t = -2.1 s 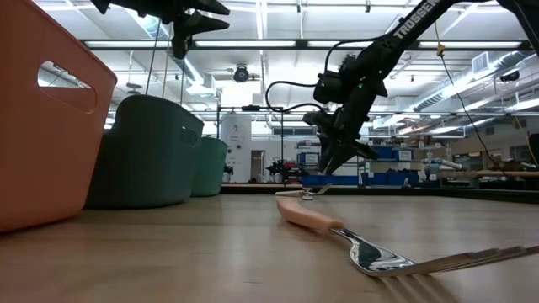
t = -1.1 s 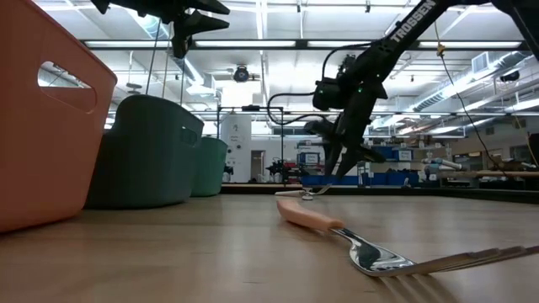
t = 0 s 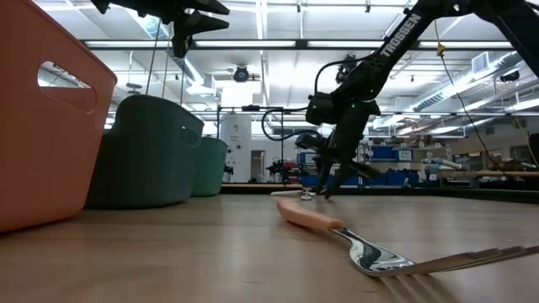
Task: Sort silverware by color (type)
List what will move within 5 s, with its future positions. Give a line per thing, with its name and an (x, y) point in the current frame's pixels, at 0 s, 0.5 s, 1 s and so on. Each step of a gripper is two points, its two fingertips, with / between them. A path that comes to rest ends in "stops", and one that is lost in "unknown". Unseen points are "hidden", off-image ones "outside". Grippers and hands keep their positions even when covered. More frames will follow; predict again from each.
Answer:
pale pink-handled fork: (299, 193) (292, 191) (305, 136) (283, 41) (267, 3) (262, 6) (261, 6) hidden hidden hidden hidden
robot's left gripper: (228, 26)/(229, 14) (228, 26)/(229, 14) (229, 26)/(229, 14) (244, 12)/(244, 0) outside outside outside outside outside outside outside
robot's right gripper: (316, 193)/(325, 197) (319, 194)/(320, 194) (327, 143)/(327, 143) (294, 20)/(294, 20) (279, 9)/(279, 10) (272, 19)/(272, 19) (270, 14)/(271, 20) outside outside outside outside/(269, 6)

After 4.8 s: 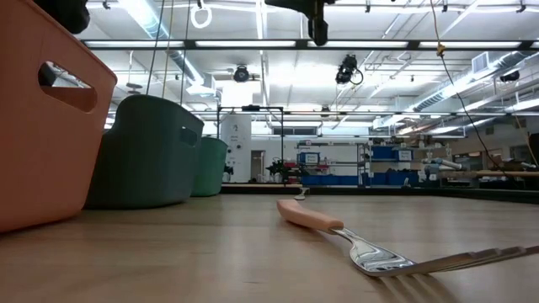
gray-handled fork: hidden hidden hidden hidden hidden hidden hidden hidden hidden (494, 159) (313, 77)
robot's left gripper: outside outside outside (139, 79)/(132, 72) (195, 46)/(191, 36) (202, 38)/(199, 27) (204, 36)/(201, 24) (205, 35)/(202, 23) (218, 41)/(217, 31) (247, 28)/(249, 18) (261, 31)/(265, 19)
robot's right gripper: outside/(267, 2) outside/(269, 4) (305, 40)/(309, 52) (509, 78)/(511, 85) outside outside outside outside outside (505, 167)/(506, 168) (315, 80)/(315, 81)

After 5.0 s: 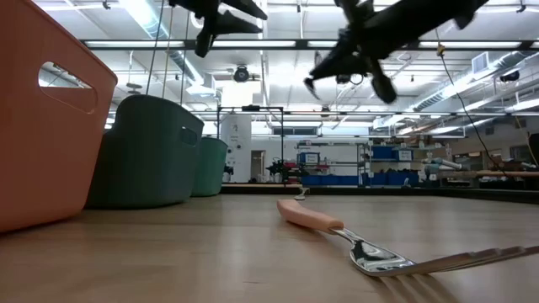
gray-handled fork: (313, 77) (275, 69) (272, 81) (275, 68) (273, 66) (261, 70) (230, 84) (212, 92) hidden hidden hidden
robot's left gripper: (261, 31)/(265, 19) (277, 57)/(282, 46) (276, 63)/(281, 53) (269, 62)/(274, 52) (282, 64)/(286, 54) (284, 59)/(285, 59) (256, 84)/(256, 84) (207, 95)/(207, 95) (185, 120)/(187, 120) (203, 85)/(208, 82) (221, 29)/(223, 23)
robot's right gripper: (315, 80)/(315, 81) (277, 69)/(278, 70) (273, 83)/(273, 83) (275, 68)/(276, 69) (272, 65)/(272, 66) (271, 64)/(273, 69) (273, 74)/(278, 84) (280, 84)/(284, 92) (288, 93)/(293, 100) (292, 118)/(298, 124) (277, 105)/(281, 117)

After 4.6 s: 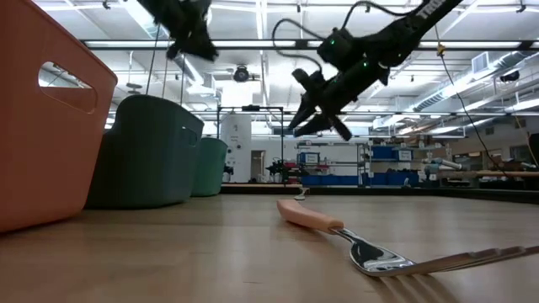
peach-handled fork: (376, 244) (376, 244) (376, 244) (376, 244) (376, 244) (375, 244) (373, 244) (368, 244) (349, 243) (354, 241) (371, 233)
robot's left gripper: (213, 66)/(217, 62) (219, 28)/(221, 21) (213, 7)/outside outside outside (297, 98)/(290, 85) (329, 166)/(314, 168) (330, 207)/(312, 213) (334, 184)/(316, 189) (307, 195)/(285, 200) (296, 237)/(274, 243)
robot's right gripper: (288, 127)/(294, 134) (275, 99)/(279, 112) (284, 67)/(288, 87) (399, 10)/(394, 47) outside outside outside outside outside outside outside

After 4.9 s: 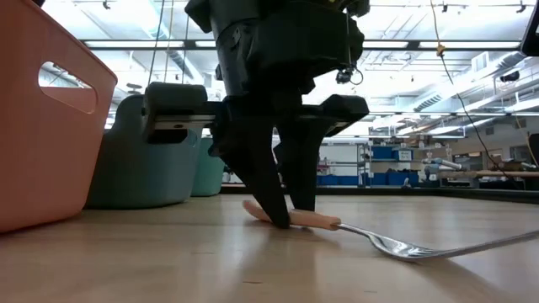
peach-handled fork: (371, 234) (371, 229) (340, 118) (257, 21) (192, 12) (156, 28) hidden hidden hidden hidden hidden
robot's left gripper: (297, 231)/(275, 236) (283, 246)/(271, 249) (288, 146)/(282, 144) (234, 32)/(231, 29) (180, 19)/(178, 17) (143, 16)/(142, 14) (121, 82)/(118, 80) (92, 147)/(87, 145) (118, 154)/(117, 153) (108, 155)/(107, 153) (119, 145)/(120, 140)
robot's right gripper: outside outside outside outside (363, 5)/(363, 39) (266, 96)/(272, 109) (262, 87)/(265, 97) (274, 89)/(276, 98) (270, 86)/(272, 94) (269, 86)/(272, 94) (278, 112)/(285, 123)

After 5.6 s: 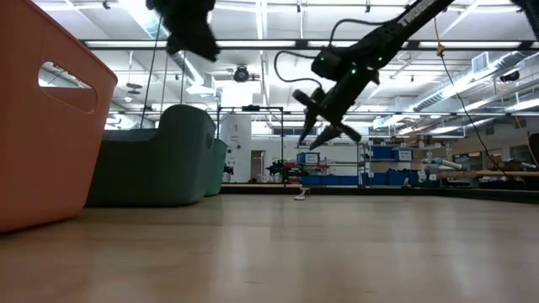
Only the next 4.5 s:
green-handled fork: (302, 194) (302, 194) (302, 194) (309, 195) (328, 189) (307, 145) (264, 76) (259, 68) (256, 67) (250, 72)
robot's left gripper: (211, 65)/(214, 58) (223, 54)/(226, 47) (223, 54)/(226, 48) (223, 54)/(226, 48) (223, 54)/(225, 48) (222, 56)/(225, 51) (237, 59)/(245, 51) (247, 51)/(254, 43) (247, 51)/(251, 45) (244, 53)/(244, 53)
robot's right gripper: (298, 139)/(308, 146) (301, 169)/(313, 173) (292, 182)/(305, 187) (307, 197)/(319, 199) (327, 201)/(328, 201) (302, 152)/(303, 153) (255, 56)/(255, 57) (254, 62)/(255, 63) (251, 59)/(251, 60) (250, 55)/(252, 59)

